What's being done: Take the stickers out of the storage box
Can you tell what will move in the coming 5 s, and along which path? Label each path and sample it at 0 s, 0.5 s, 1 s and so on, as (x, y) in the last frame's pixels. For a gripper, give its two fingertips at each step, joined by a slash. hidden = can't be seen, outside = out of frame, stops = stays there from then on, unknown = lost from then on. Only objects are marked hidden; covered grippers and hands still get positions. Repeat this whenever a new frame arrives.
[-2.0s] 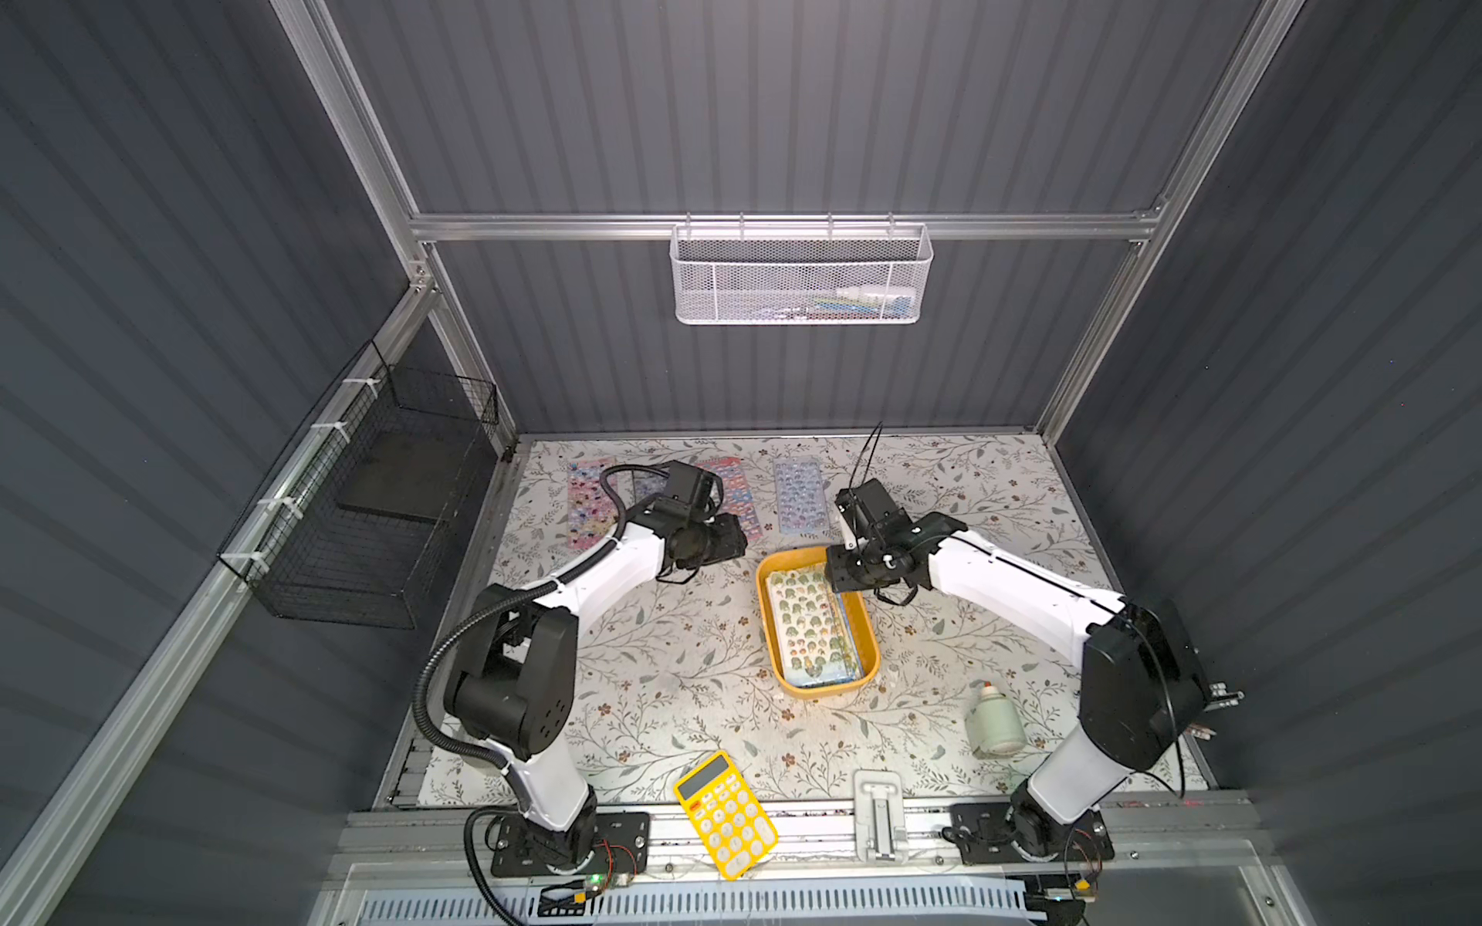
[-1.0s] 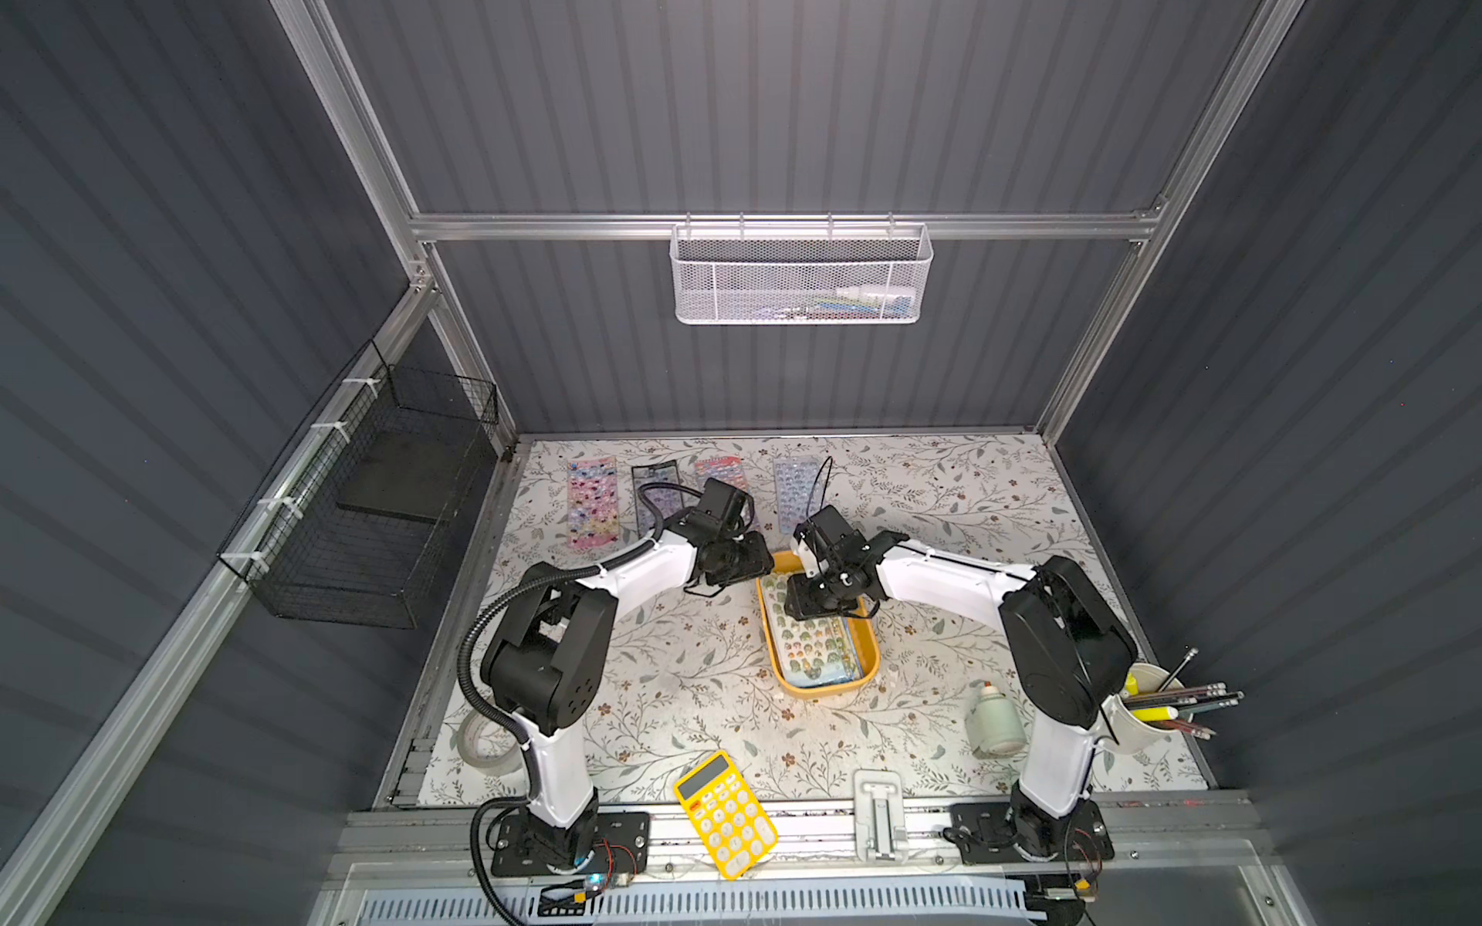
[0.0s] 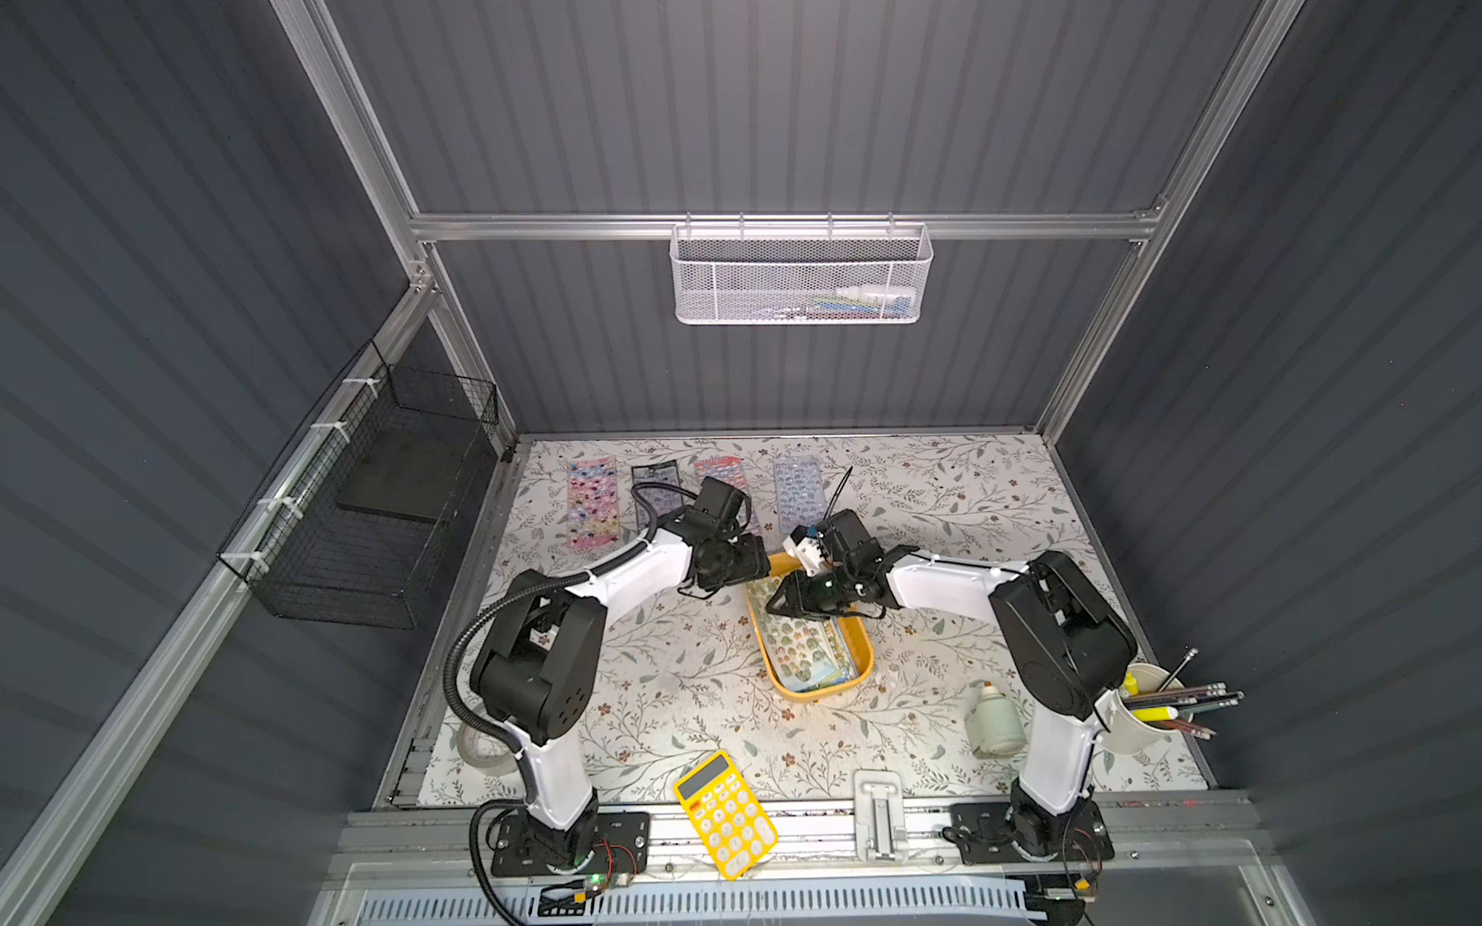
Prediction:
pale blue-edged sticker sheet: (799, 630) (799, 630) (799, 630) (794, 619) (784, 585) (780, 549) (788, 529) (791, 517) (790, 511) (798, 511) (833, 498)
robot's left gripper: (737, 574)/(769, 566) (741, 567)/(755, 563) (752, 576)/(754, 576) (755, 564)/(756, 564) (748, 500)/(749, 500) (761, 482)/(761, 481) (771, 461)/(771, 461) (760, 441)/(760, 441) (761, 441)/(761, 441) (739, 442)/(758, 434) (691, 441)/(726, 429)
robot's right gripper: (768, 610)/(781, 611) (768, 610)/(781, 611) (768, 609)/(781, 611) (775, 599)/(790, 600) (827, 545)/(848, 547) (819, 555)/(840, 556) (799, 545)/(819, 544) (809, 526)/(825, 528) (802, 519)/(805, 520) (811, 519)/(811, 519) (850, 504)/(850, 504)

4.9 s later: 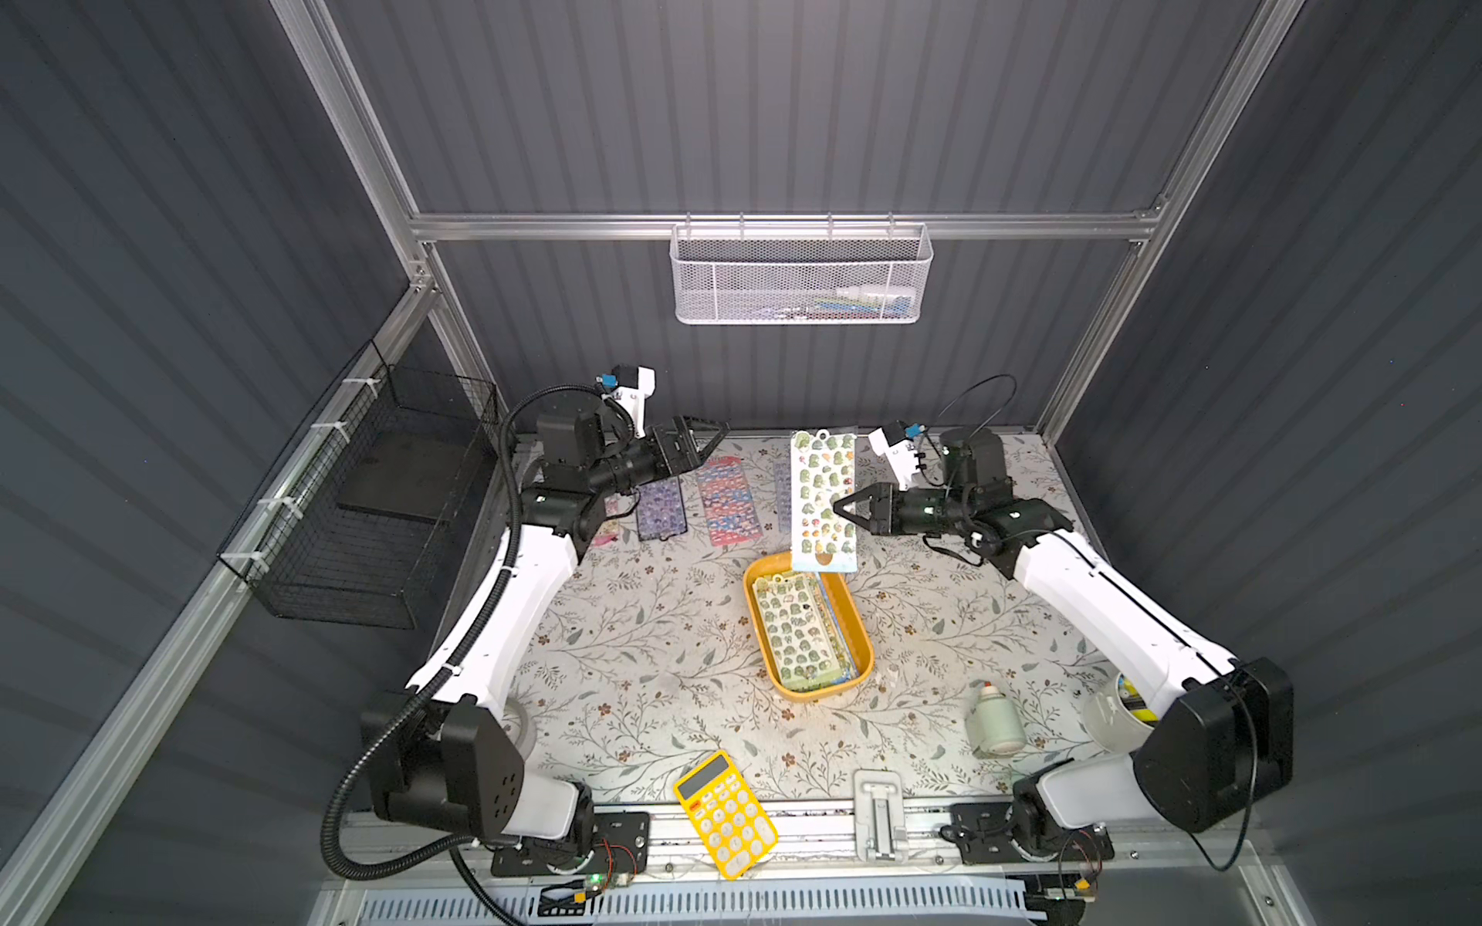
pale blue-edged sticker sheet: (822, 500) (878, 491) (903, 486) (898, 491) (885, 495) (878, 495) (874, 501) stops
robot's left gripper: (694, 440)/(727, 427) (688, 449)/(724, 436) (667, 448)/(707, 435) (672, 462)/(712, 448) (683, 465)/(716, 453) (691, 479)/(720, 466) stops
robot's right gripper: (837, 507)/(837, 507) (888, 496)/(888, 496) (911, 489)/(911, 489) (907, 492)/(907, 492) (890, 495)/(890, 495) (883, 490)/(883, 490) (880, 502)/(887, 503) (879, 505)/(898, 507) (863, 493)/(863, 493) (863, 525)/(863, 525) (877, 527)/(877, 527)

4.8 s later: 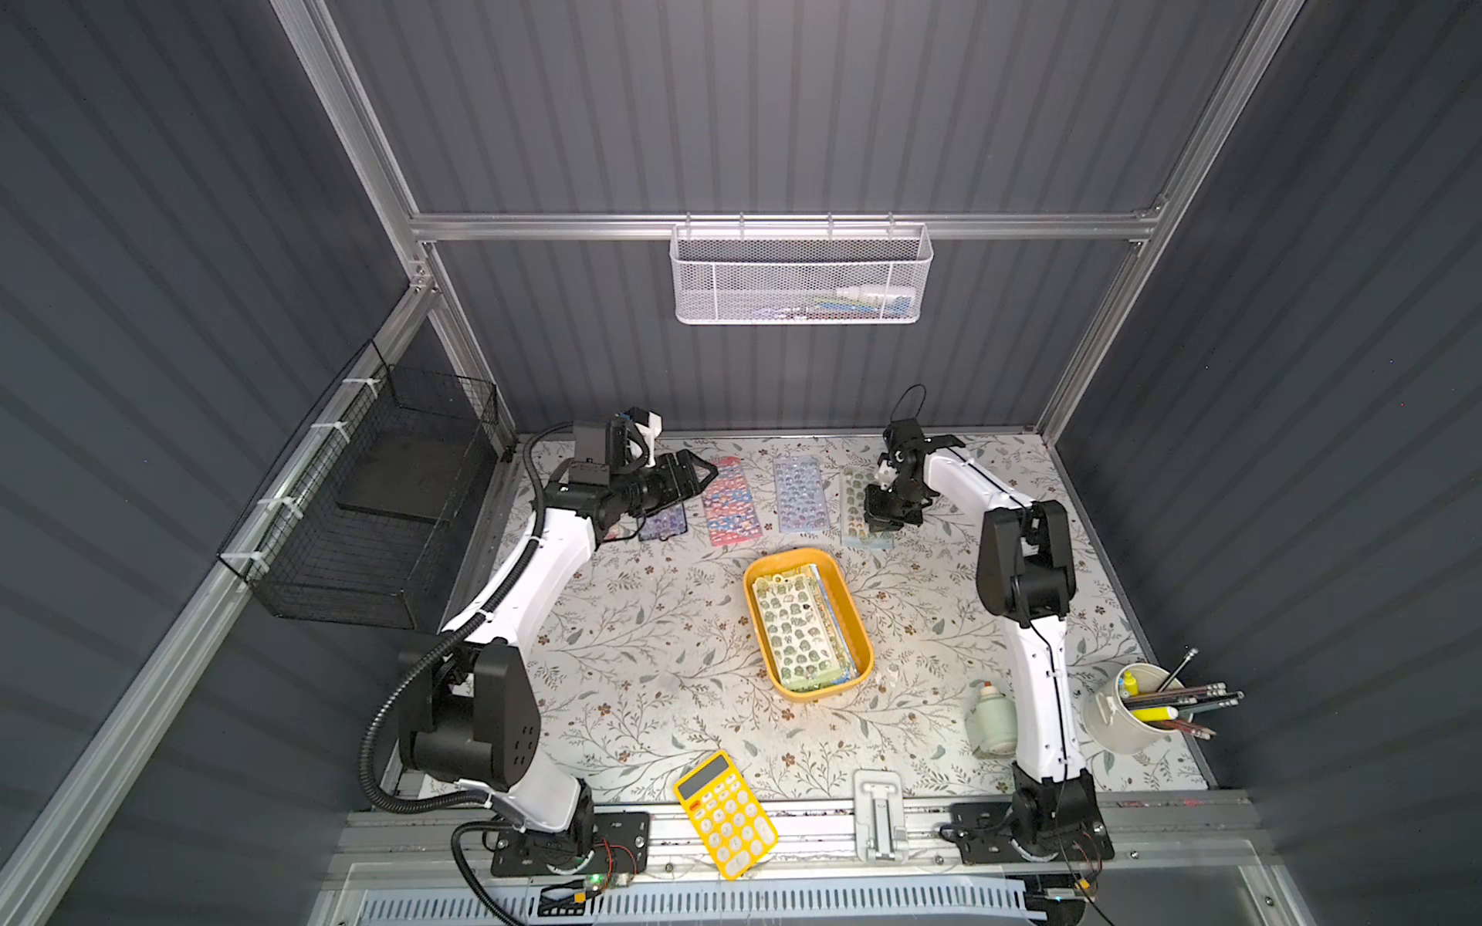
pale green sticker sheet: (801, 630) (801, 630) (801, 630) (801, 630) (801, 630) (795, 628) (783, 623) (767, 617) stops
robot's left gripper: (684, 486)/(715, 471) (684, 485)/(715, 470) (677, 520)/(712, 508) (710, 568)/(746, 560) (739, 590)/(763, 585) (742, 591)/(770, 585) (751, 585)/(767, 581) (755, 585)/(767, 582) (744, 585)/(776, 576) (739, 575)/(761, 570) (750, 571)/(750, 571)
robot's right gripper: (872, 529)/(872, 529) (879, 528)/(879, 528) (858, 532)/(862, 532) (819, 599)/(839, 593) (808, 624)/(827, 618) (796, 623)/(807, 622) (791, 613)/(798, 615) (778, 605)/(788, 609) stops

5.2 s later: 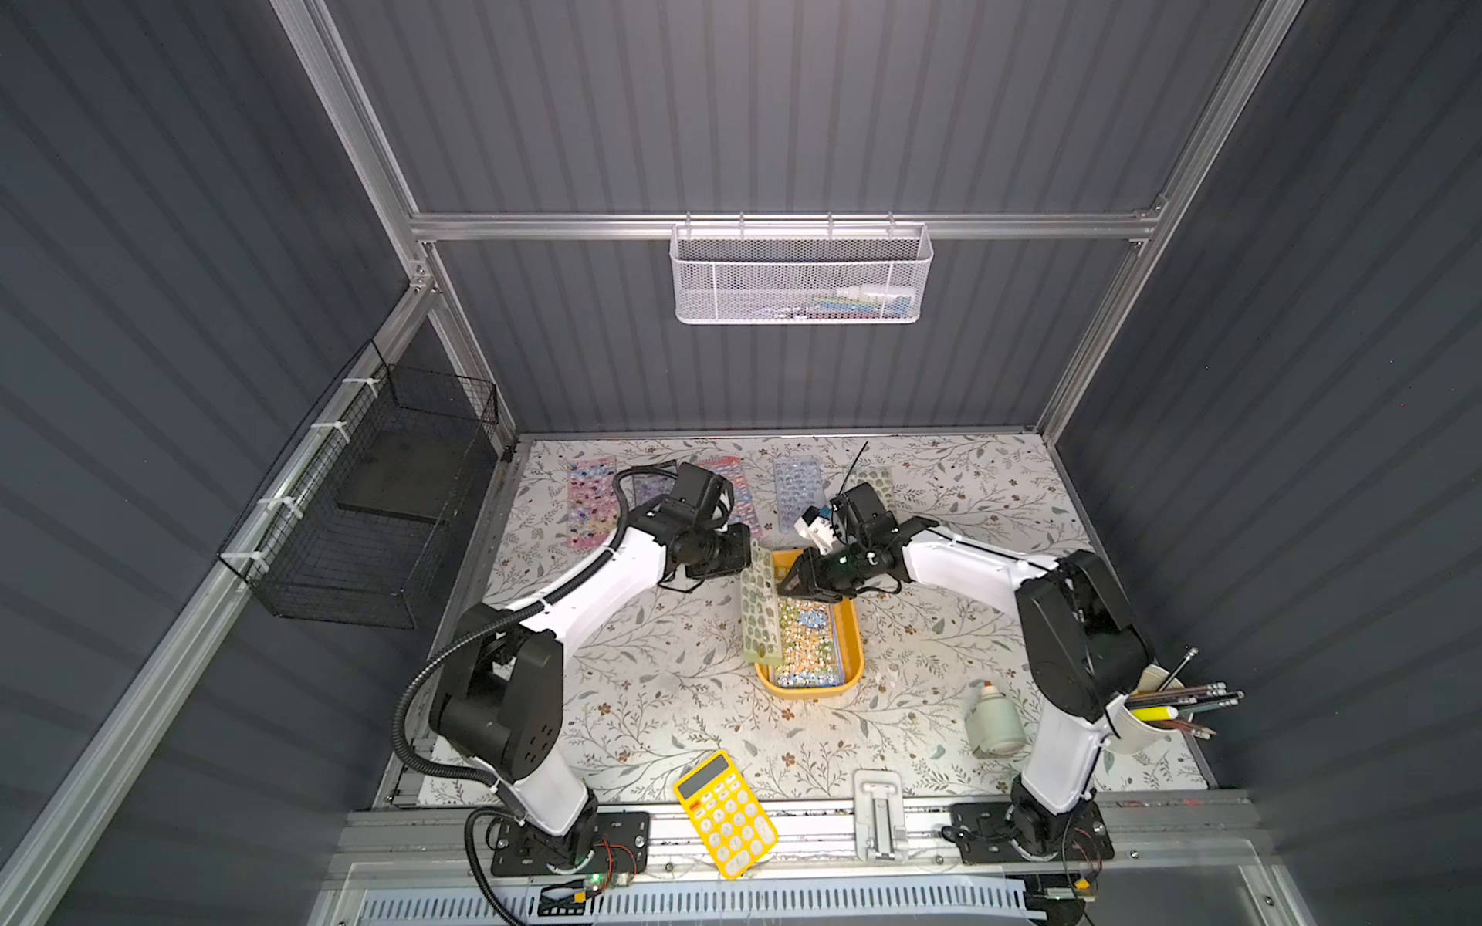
pale green sticker sheet: (760, 604) (741, 525) (783, 466) (801, 461) (801, 472) (813, 484) (878, 484) (917, 482) (937, 481) (941, 497) (935, 503)
robot's left gripper: (746, 558)/(747, 558) (722, 492)/(722, 492) (765, 421)/(765, 421) (780, 421)/(780, 420) (778, 436)/(779, 436) (752, 441)/(781, 430) (701, 430)/(738, 417) (695, 453)/(734, 443) (698, 471)/(736, 460) stops
robot's right gripper: (780, 591)/(791, 594) (817, 530)/(832, 530) (870, 486)/(887, 489) (825, 504)/(839, 506) (810, 502)/(810, 502) (824, 508)/(824, 508) (885, 503)/(886, 503) (923, 496)/(924, 496) (944, 493)/(944, 493) (944, 506)/(944, 506) (936, 514)/(946, 515)

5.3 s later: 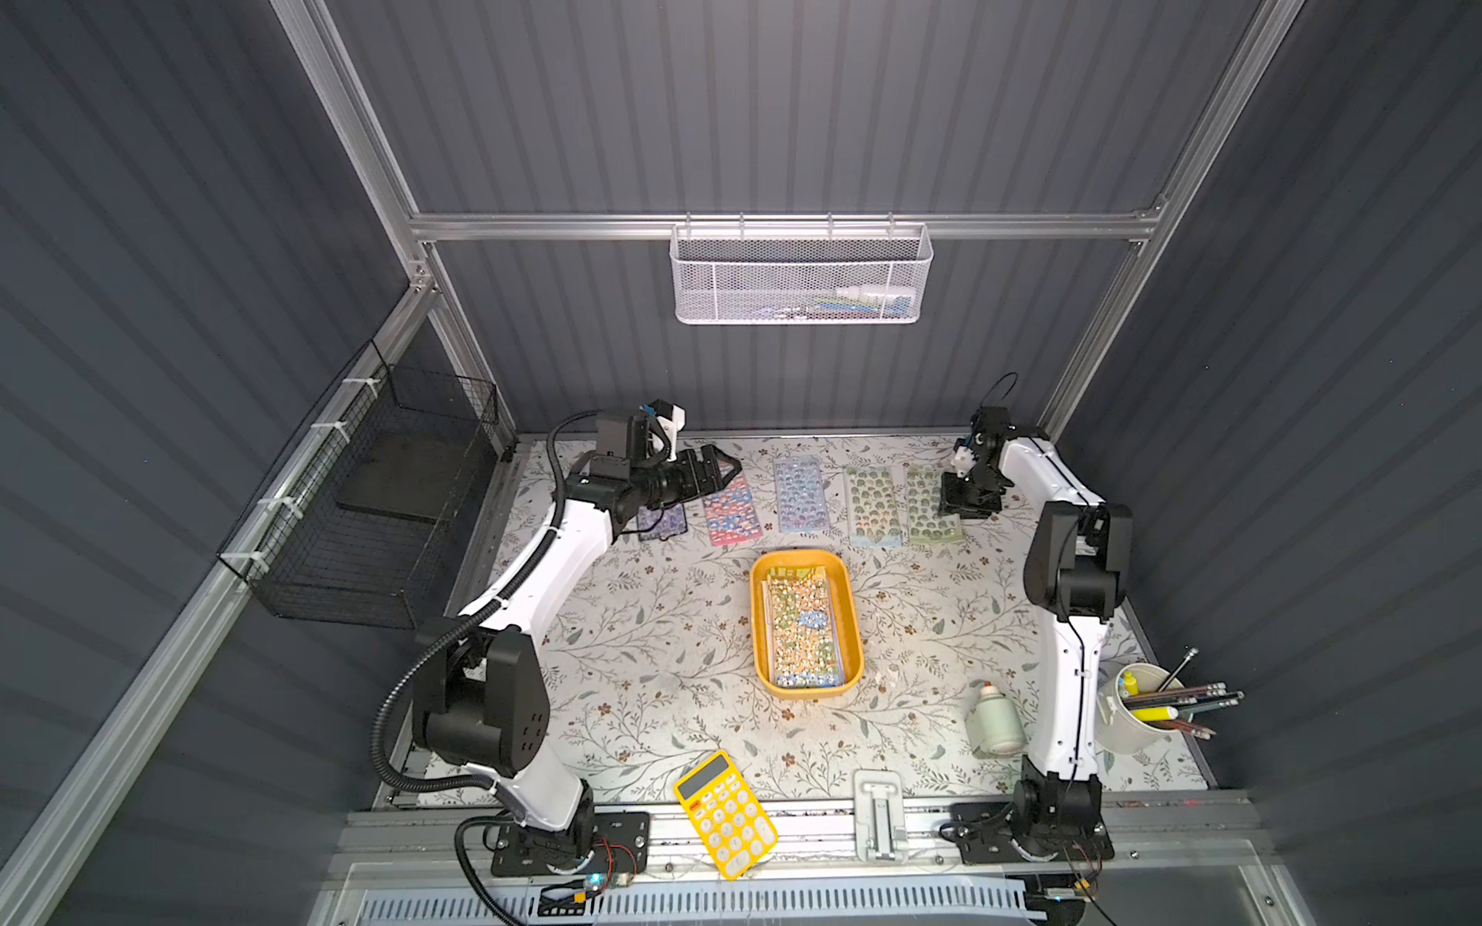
robot's left gripper: (702, 481)/(740, 467) (705, 481)/(738, 470) (735, 545)/(769, 544) (746, 581)/(774, 579) (754, 587)/(774, 585) (757, 591)/(766, 590) (757, 589)/(759, 589) (751, 589)/(753, 588) (735, 596)/(762, 587) (728, 574)/(765, 563) (745, 568)/(758, 564)
robot's right gripper: (939, 513)/(957, 516) (956, 490)/(975, 492) (861, 537)/(875, 535) (819, 602)/(819, 602) (785, 614)/(785, 614) (772, 615)/(772, 615) (794, 600)/(803, 598) (820, 628)/(821, 628) (798, 622)/(798, 622) stops

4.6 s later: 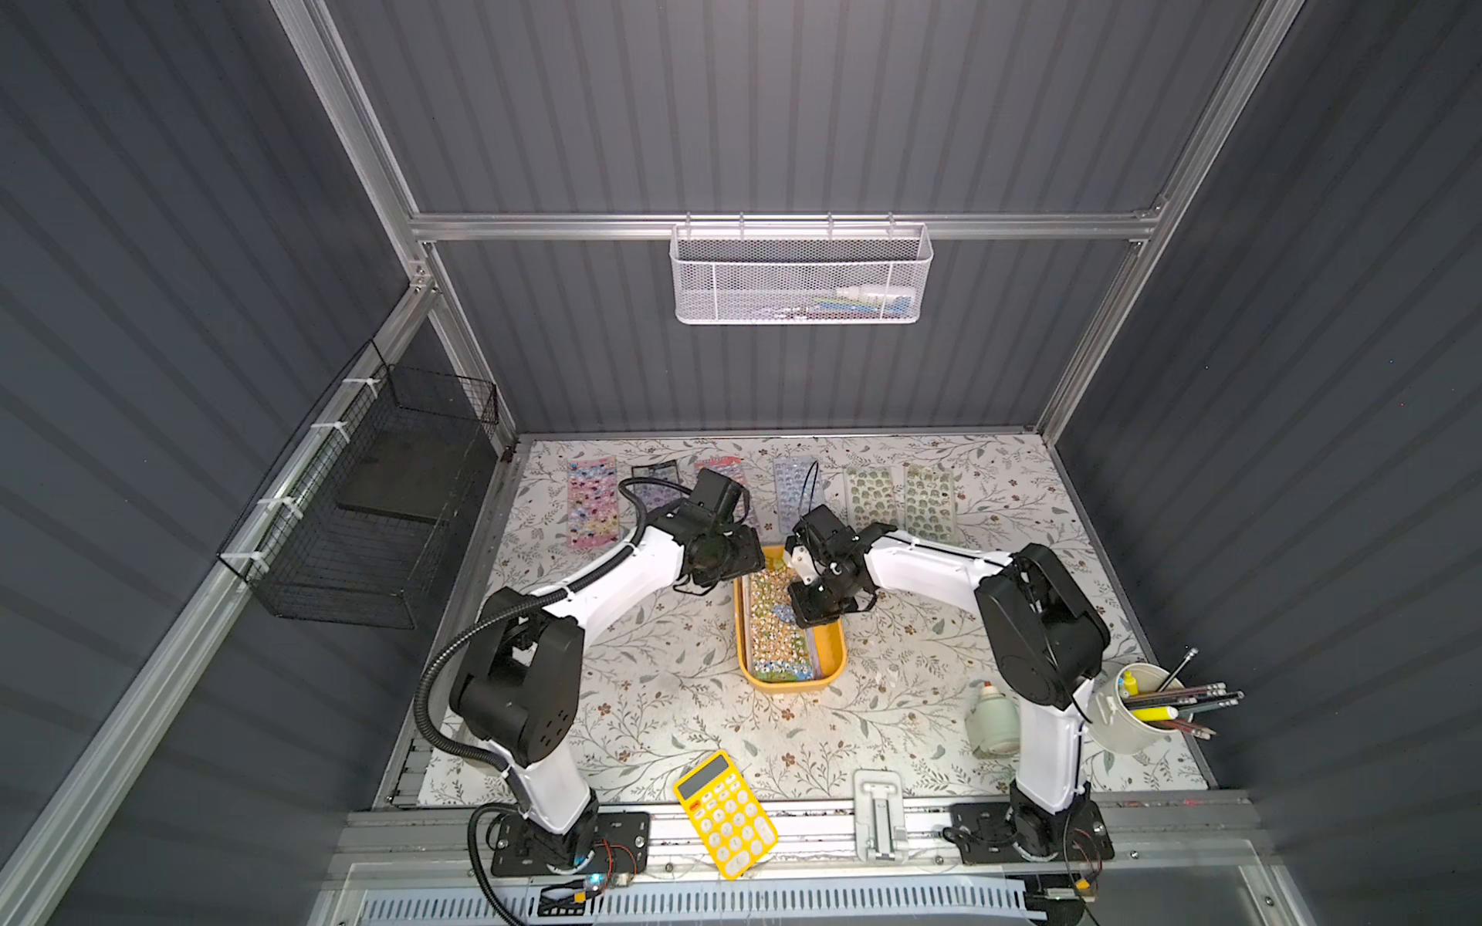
yellow multicolored sticker sheet: (778, 620) (778, 620) (780, 597) (782, 574) (774, 551) (758, 525) (763, 499) (773, 492) (773, 493) (813, 491) (861, 488)
robot's left gripper: (731, 569)/(763, 559) (745, 573)/(760, 568) (761, 575)/(769, 573) (769, 563)/(769, 563) (742, 485)/(742, 485) (742, 479)/(742, 479) (736, 453)/(736, 453) (743, 445)/(743, 445) (743, 450)/(745, 447) (723, 468)/(753, 446) (705, 464)/(742, 445)
robot's right gripper: (798, 622)/(798, 622) (798, 622)/(798, 622) (798, 622)/(798, 622) (798, 613)/(807, 611) (816, 545)/(831, 541) (808, 539)/(825, 537) (797, 517)/(813, 519) (783, 513)/(793, 517) (785, 507)/(785, 507) (804, 507)/(804, 507) (872, 500)/(873, 500)

